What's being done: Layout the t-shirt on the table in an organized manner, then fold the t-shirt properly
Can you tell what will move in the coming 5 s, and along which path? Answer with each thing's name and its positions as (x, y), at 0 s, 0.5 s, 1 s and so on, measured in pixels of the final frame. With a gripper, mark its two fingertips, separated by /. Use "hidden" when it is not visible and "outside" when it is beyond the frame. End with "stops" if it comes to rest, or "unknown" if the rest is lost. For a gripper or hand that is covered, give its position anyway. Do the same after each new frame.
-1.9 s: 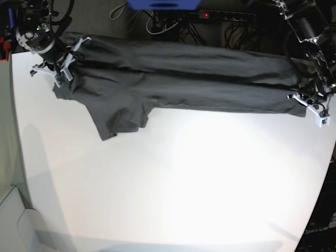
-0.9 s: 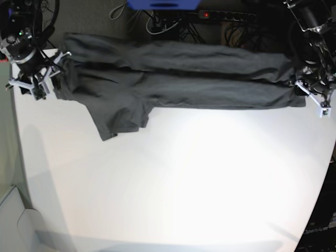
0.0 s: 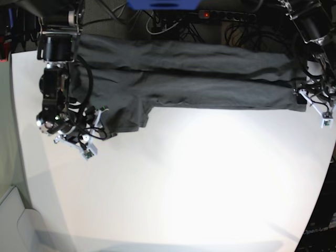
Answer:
robot's left gripper: (318, 101)/(298, 100) (321, 104)/(300, 103) (321, 105)/(301, 104) (324, 107)/(303, 106) (324, 107)/(303, 106) (324, 110)/(303, 108) stops
robot's right gripper: (103, 128)/(92, 135) (109, 130)/(99, 135) (99, 132)/(99, 132) (94, 122)/(93, 122) (94, 84)/(93, 85) (77, 72)/(76, 73) (73, 78)/(72, 78) (82, 79)/(64, 88) (88, 74)/(72, 82) (92, 76)/(86, 80) (87, 73)/(86, 74)

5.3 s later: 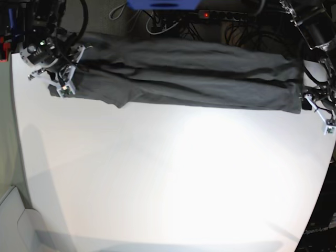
dark grey t-shirt: (173, 72) (171, 72) (171, 72) (176, 73) (178, 74) (178, 74) (178, 74) (178, 74) (183, 72) (189, 86) (181, 92)
robot's left gripper: (324, 110)/(304, 107) (324, 110)/(303, 107) (315, 97)/(295, 94) (325, 85)/(306, 86) (327, 91)/(309, 94) (315, 90)/(297, 93) (309, 90)/(293, 95) (299, 94)/(294, 95) (308, 93)/(307, 93) (301, 119)/(299, 119) (267, 127)/(266, 128)
robot's right gripper: (74, 72)/(73, 72) (78, 61)/(77, 61) (81, 62)/(80, 62) (89, 65)/(88, 65) (93, 66)/(92, 67) (93, 66)/(92, 67) (93, 66)/(92, 67) (93, 66)/(92, 67) (93, 66)/(93, 67) (100, 79)/(99, 79) (100, 90)/(100, 91)

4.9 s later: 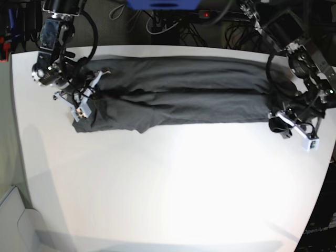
dark grey t-shirt: (183, 92) (171, 92) (165, 93) (160, 93) (157, 94) (155, 94) (150, 93) (138, 90) (135, 90) (133, 91) (132, 91)
robot's left gripper: (278, 126)/(277, 126) (248, 123)/(247, 123) (226, 120)/(225, 121) (175, 113)/(174, 114) (154, 116)/(153, 116) (156, 114)/(154, 114) (158, 107)/(138, 111) (223, 108)/(205, 114) (222, 97)/(205, 104) (224, 102)/(207, 109) (224, 102)/(207, 109)
robot's right gripper: (100, 90)/(99, 91) (100, 92)/(99, 92) (100, 92)/(99, 92) (100, 92)/(99, 92) (100, 92)/(99, 93) (100, 93)/(99, 93) (101, 92)/(98, 93) (91, 85)/(80, 89) (84, 93)/(73, 98) (87, 106)/(70, 114) (90, 100)/(74, 107)

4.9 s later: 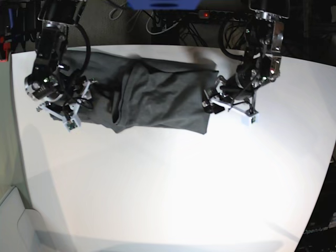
robot's left gripper: (224, 102)/(207, 109) (224, 102)/(207, 109) (224, 102)/(207, 109) (224, 102)/(207, 109) (224, 101)/(207, 108) (224, 101)/(207, 108) (224, 101)/(207, 108) (224, 101)/(207, 108) (224, 101)/(207, 108) (221, 100)/(208, 106) (216, 102)/(216, 102)
robot's right gripper: (89, 101)/(74, 108) (90, 99)/(82, 102) (80, 100)/(79, 100) (85, 75)/(83, 75) (88, 70)/(79, 74) (79, 67)/(62, 77) (64, 71)/(45, 77) (65, 74)/(46, 79) (66, 73)/(48, 76) (66, 85)/(65, 85) (66, 89)/(65, 89)

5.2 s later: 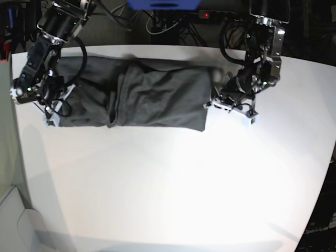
dark grey t-shirt: (133, 93) (136, 93) (139, 93) (136, 93) (136, 93) (134, 93) (134, 94) (135, 95) (136, 95) (137, 96) (139, 98)
robot's right gripper: (66, 92)/(65, 92) (82, 99)/(81, 99) (102, 118)/(101, 119) (84, 110)/(83, 111) (61, 97)/(60, 97) (65, 94)/(48, 97) (71, 95)/(55, 97) (73, 97)/(57, 98) (78, 99)/(75, 99) (73, 101)/(71, 101) (80, 111)/(77, 111)

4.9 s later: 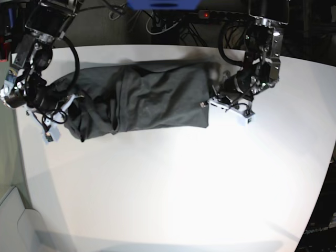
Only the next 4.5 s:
dark grey t-shirt: (136, 98) (147, 98) (158, 96) (169, 94) (179, 93) (184, 92) (183, 91) (184, 90) (189, 86) (189, 85)
robot's left gripper: (212, 102)/(212, 102) (213, 103)/(213, 103) (238, 101)/(238, 101) (238, 103)/(238, 103) (219, 105)/(219, 105) (219, 104)/(218, 104) (251, 99)/(251, 99) (259, 92)/(259, 92) (262, 91)/(262, 91) (270, 88)/(269, 89)
robot's right gripper: (76, 113)/(74, 114) (106, 114)/(104, 115) (138, 113)/(135, 114) (148, 115)/(145, 117) (177, 106)/(175, 108) (198, 98)/(197, 100) (196, 101)/(194, 103) (201, 87)/(191, 98) (220, 86)/(208, 106) (208, 100)/(200, 109)

